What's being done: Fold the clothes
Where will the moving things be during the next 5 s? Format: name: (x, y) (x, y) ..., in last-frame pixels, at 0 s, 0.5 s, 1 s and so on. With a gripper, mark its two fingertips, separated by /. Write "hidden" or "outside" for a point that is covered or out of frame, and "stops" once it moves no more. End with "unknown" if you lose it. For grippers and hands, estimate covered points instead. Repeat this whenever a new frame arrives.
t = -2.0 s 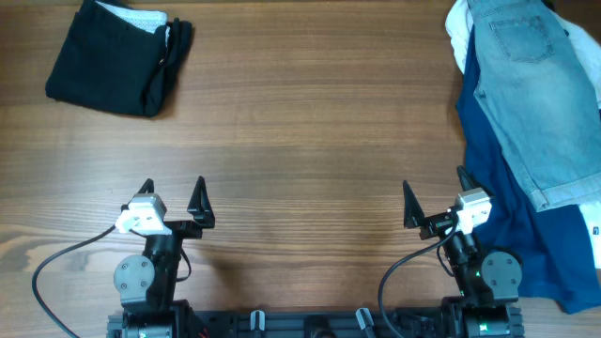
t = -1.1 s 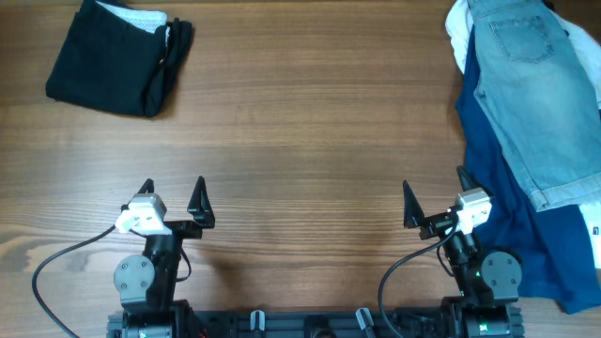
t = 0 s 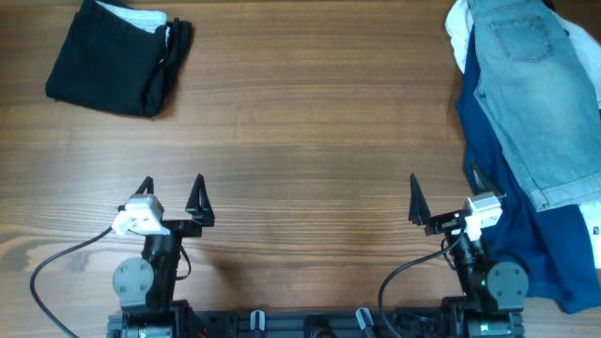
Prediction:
light blue denim shorts: (539, 101) (539, 101) (539, 101) (539, 101) (539, 101) (526, 96) (359, 115) (359, 115) (359, 115) (359, 115) (380, 109)
dark blue shirt: (526, 192) (526, 192) (526, 192) (526, 192) (526, 192) (519, 191) (424, 164) (424, 164) (424, 164) (424, 164) (441, 156)
robot's left gripper: (151, 177)/(198, 175) (132, 153)/(183, 150) (154, 124)/(198, 109) (167, 130)/(208, 115) (168, 130)/(208, 114) (168, 130)/(209, 114) (162, 131)/(202, 114) stops
robot's right gripper: (413, 175)/(467, 160) (410, 74)/(465, 52) (409, 12)/(457, 0) (542, 60)/(577, 78) (538, 85)/(541, 88) (510, 59)/(511, 60) (298, 109)/(336, 104) (428, 72)/(462, 82) (412, 85)/(413, 86) (408, 89)/(432, 97) (424, 94)/(425, 95)

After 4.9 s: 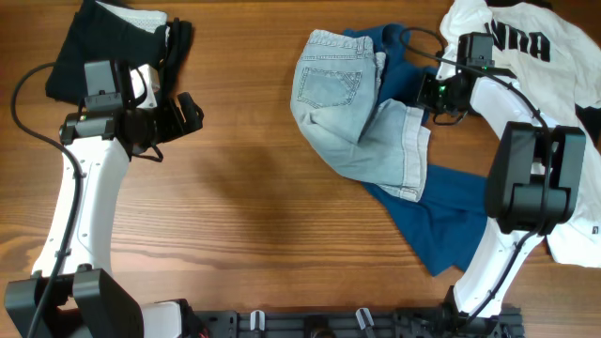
light blue denim shorts: (359, 115) (467, 84) (467, 83) (467, 83) (449, 78) (425, 72) (328, 128) (304, 143) (304, 143) (367, 105) (369, 102)
dark blue shirt: (424, 164) (509, 122) (524, 129) stops
robot's left gripper: (161, 130)/(201, 114) (161, 130)/(201, 114) (161, 129)/(201, 113) (161, 129)/(201, 113) (161, 129)/(201, 112) (145, 117)/(185, 99) (106, 120)/(146, 95) (171, 112)/(214, 102) (166, 114)/(209, 104) (158, 114)/(201, 102) (131, 86)/(179, 74)
robot's right gripper: (416, 98)/(417, 98) outside outside (450, 40)/(496, 37) (487, 55)/(514, 55) (439, 40)/(440, 40) (280, 122)/(314, 99) (335, 88)/(367, 89) (339, 97)/(344, 98) (387, 12)/(387, 12) (376, 13)/(377, 13)

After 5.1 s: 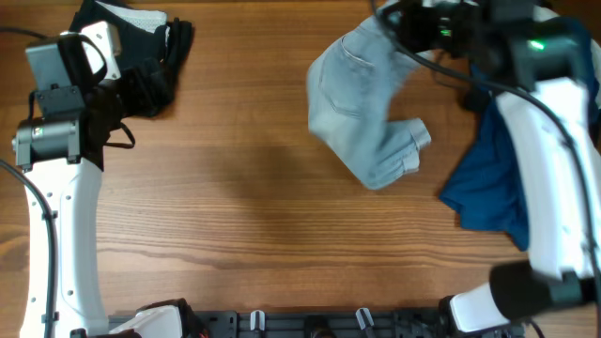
light blue denim shorts: (365, 103) (386, 108) (376, 118) (331, 131) (331, 131) (331, 131) (315, 124) (305, 117) (302, 115) (302, 115) (310, 110)
robot's left gripper: (121, 86)/(170, 72) (118, 87)/(167, 72) (101, 93)/(149, 75) (88, 97)/(136, 76) (131, 96)/(177, 81) (129, 102)/(175, 87) (123, 102)/(170, 87) (117, 104)/(165, 88) (211, 104)/(254, 101) (222, 131)/(261, 126) (221, 144)/(256, 140)
robot's right gripper: (387, 13)/(388, 13) outside (278, 62)/(281, 61) (281, 76)/(319, 61) (326, 100)/(357, 105) (324, 103)/(345, 107) (287, 54)/(293, 54) (217, 83)/(255, 77) (393, 46)/(432, 52) (370, 81)/(398, 85) (367, 83)/(367, 83)

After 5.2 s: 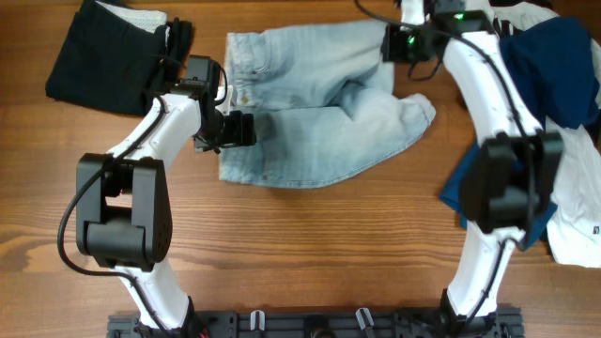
light blue denim shorts: (316, 106) (348, 105) (355, 105) (325, 113) (291, 124) (282, 128) (282, 128) (282, 128) (283, 127) (295, 124) (313, 119)
robot's left gripper: (222, 144)/(256, 139) (221, 144)/(256, 139) (244, 129)/(279, 133) (247, 159)/(248, 159) (169, 150)/(202, 142) (165, 152)/(211, 142) (165, 147)/(211, 138) (165, 143)/(211, 134) (168, 136)/(213, 127) (168, 132)/(213, 122) (171, 138)/(215, 127)
robot's right gripper: (385, 44)/(386, 44) (373, 32)/(410, 28) (381, 45)/(422, 45) (379, 47)/(422, 48) (369, 71)/(394, 72) (361, 129)/(388, 131) (381, 145)/(382, 145) (391, 101)/(415, 104) (346, 95)/(365, 93) (384, 65)/(419, 63) (388, 87)/(426, 92)

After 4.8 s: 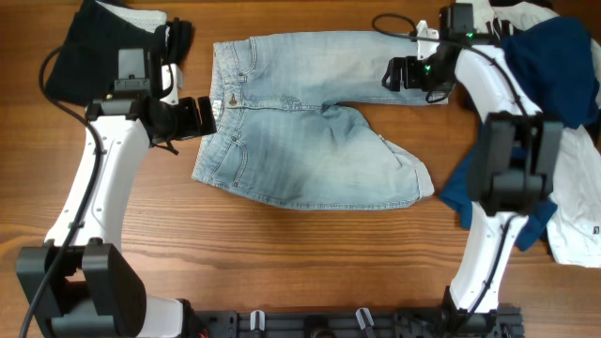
light blue denim shorts: (313, 119) (313, 119) (313, 122) (313, 125) (318, 126) (335, 121) (336, 122) (331, 121) (318, 118) (305, 115) (298, 113)
robot's left gripper: (169, 131)/(213, 121) (175, 144)/(218, 134) (176, 143)/(219, 132) (176, 142)/(219, 132) (176, 141)/(219, 132) (176, 140)/(219, 131) (187, 140)/(228, 131) (244, 118)/(279, 131) (206, 122)/(245, 131) (177, 150)/(220, 148) (199, 188)/(239, 164)
robot's right gripper: (384, 82)/(420, 83) (403, 135)/(439, 144) (392, 153)/(408, 158) (399, 177)/(414, 186) (394, 179)/(394, 179) (470, 148)/(470, 148) (440, 142)/(473, 159) (440, 129)/(472, 145) (438, 127)/(470, 142) (442, 125)/(472, 140) (425, 121)/(463, 143)

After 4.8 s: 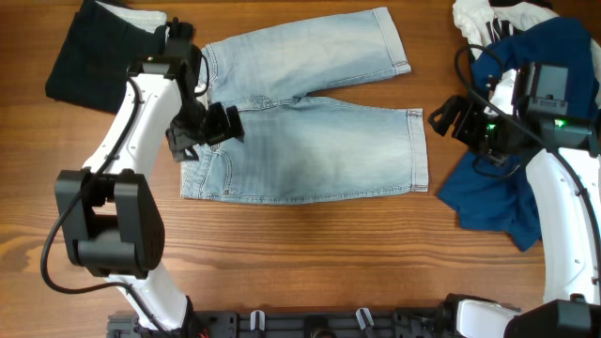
light blue denim shorts: (298, 113) (298, 113) (295, 114) (289, 120) (289, 120) (298, 126) (307, 133) (304, 127) (292, 125) (287, 125) (286, 125)
robot's left gripper: (201, 157)/(243, 140) (197, 212)/(226, 186) (191, 199)/(210, 178) (197, 185)/(197, 184) (197, 185)/(197, 184) (195, 201)/(195, 200) (196, 204)/(197, 203) (201, 185)/(202, 184) (177, 186)/(202, 154) (168, 174)/(203, 138) (197, 185)/(229, 159)
robot's right gripper: (429, 117)/(467, 139) (437, 123)/(478, 147) (427, 134)/(465, 158) (386, 196)/(409, 213) (385, 194)/(404, 208) (410, 176)/(411, 177) (466, 152)/(466, 153) (431, 93)/(431, 94) (359, 55)/(395, 67) (358, 81)/(398, 81) (333, 109)/(355, 103)

